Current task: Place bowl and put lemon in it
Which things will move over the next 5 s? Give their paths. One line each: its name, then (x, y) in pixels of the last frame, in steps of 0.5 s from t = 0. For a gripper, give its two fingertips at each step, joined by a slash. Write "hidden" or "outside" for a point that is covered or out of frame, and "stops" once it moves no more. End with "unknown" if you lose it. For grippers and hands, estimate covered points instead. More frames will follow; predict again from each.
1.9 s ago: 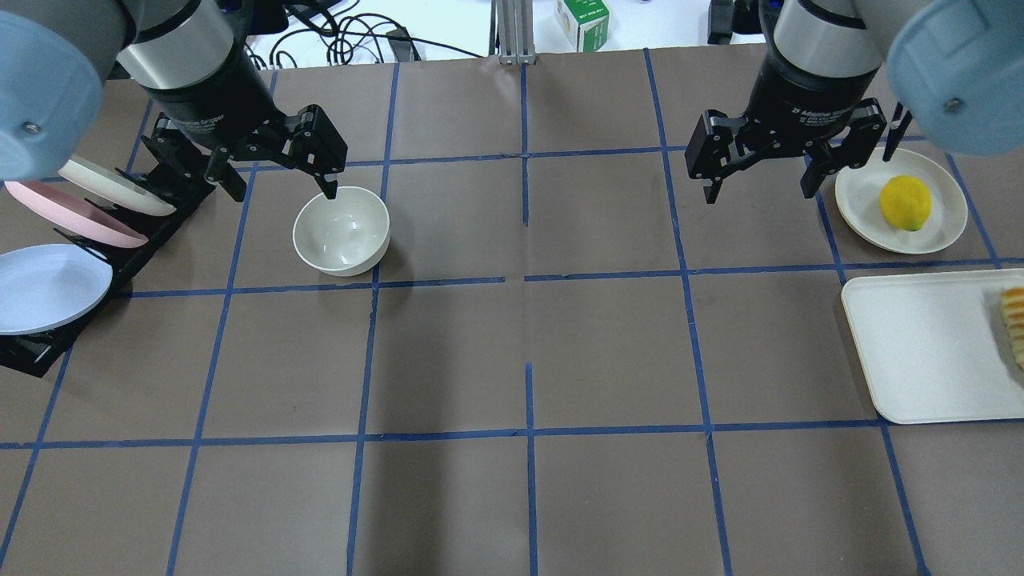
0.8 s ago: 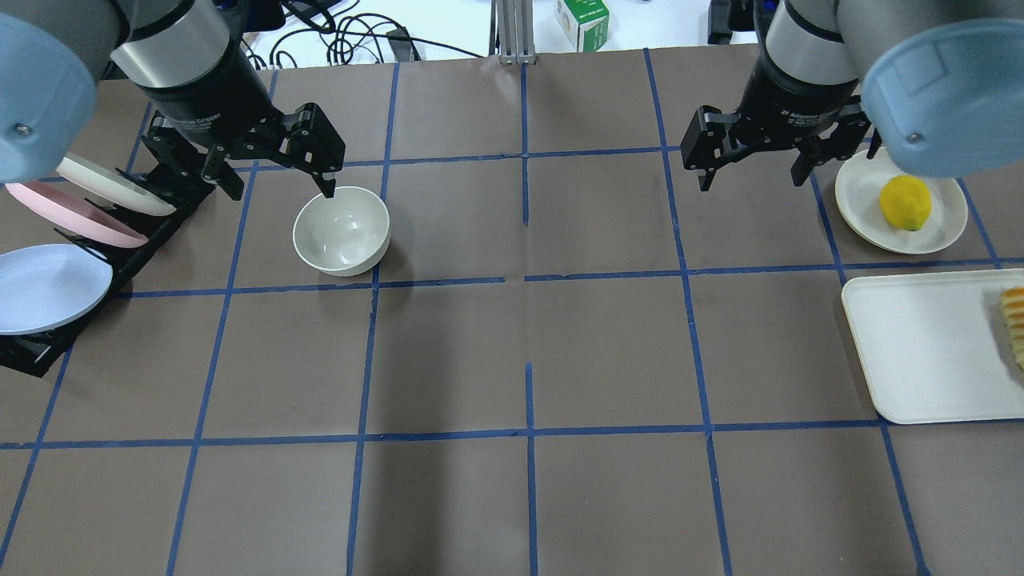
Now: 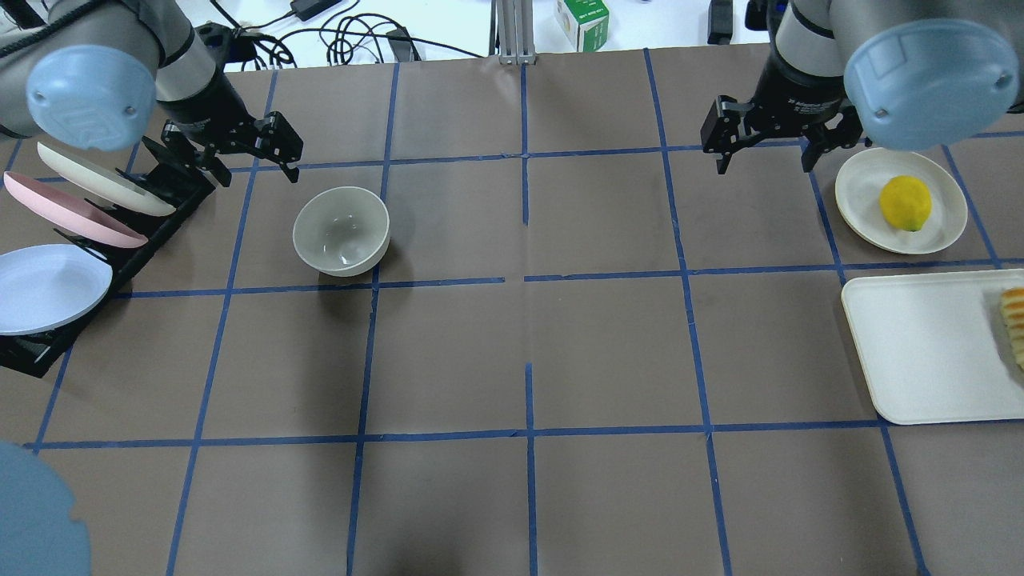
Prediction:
white bowl: (341, 230) (341, 230) (341, 230) (341, 230) (343, 230) (346, 229) (349, 226) (373, 218) (473, 232) (513, 243) (516, 249)
yellow lemon: (906, 203) (906, 203) (906, 203) (906, 203) (906, 203) (906, 203) (903, 203) (916, 191) (860, 174) (780, 172) (694, 180)
robot's left gripper: (232, 182)/(294, 178) (260, 214)/(314, 209) (273, 237)/(326, 232) (280, 236)/(330, 232) (297, 237)/(326, 235) (311, 238)/(311, 238) (309, 234)/(309, 234) (338, 229)/(338, 229) (445, 245)/(445, 245) (471, 257)/(471, 257) (471, 265)/(476, 264)
robot's right gripper: (725, 168)/(804, 166) (819, 140)/(892, 144) (899, 157)/(965, 150) (895, 175)/(956, 163) (882, 188)/(938, 175) (871, 196)/(925, 184) (876, 199)/(916, 190) (890, 183)/(929, 176) (846, 164)/(889, 160) (755, 159)/(800, 158) (667, 170)/(710, 172)

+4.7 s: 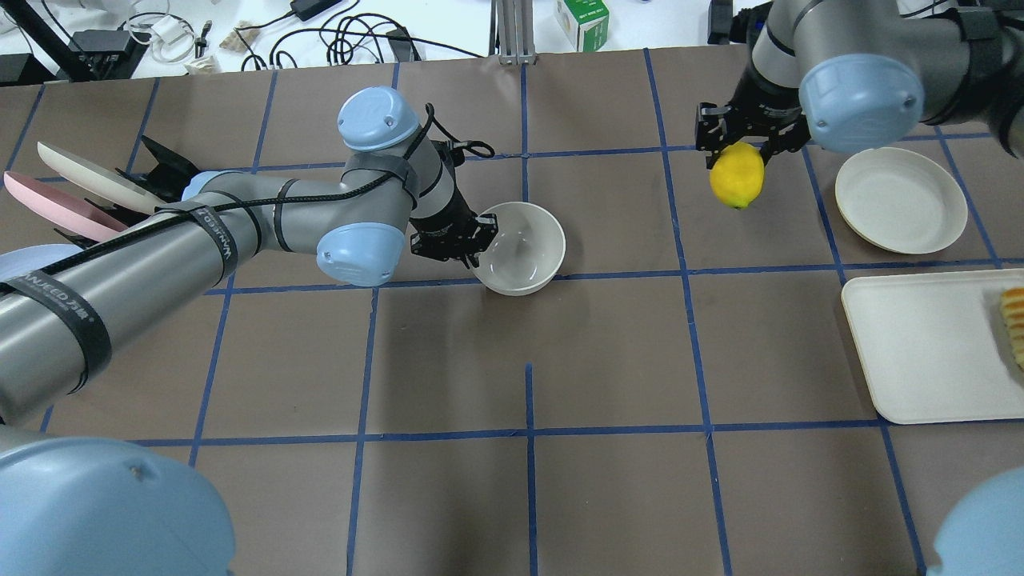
yellow lemon: (736, 174) (657, 185) (591, 198) (555, 216) (523, 233) (518, 241) (513, 249) stops
robot's left gripper: (473, 261)/(473, 261) (450, 253)/(476, 246) (350, 214)/(407, 206) (284, 199)/(347, 199) (268, 200)/(332, 199) (267, 204)/(331, 203) (267, 208)/(333, 207) (241, 207)/(314, 204) (225, 205)/(303, 202) stops
robot's right gripper: (713, 164)/(758, 165) (634, 175)/(677, 177) (567, 184)/(608, 189) (524, 202)/(563, 209) (508, 219)/(545, 226) (498, 238)/(535, 244) (495, 239)/(543, 247) (509, 222)/(566, 232) (582, 178)/(644, 192) (653, 226)/(725, 235) (691, 265)/(779, 271)

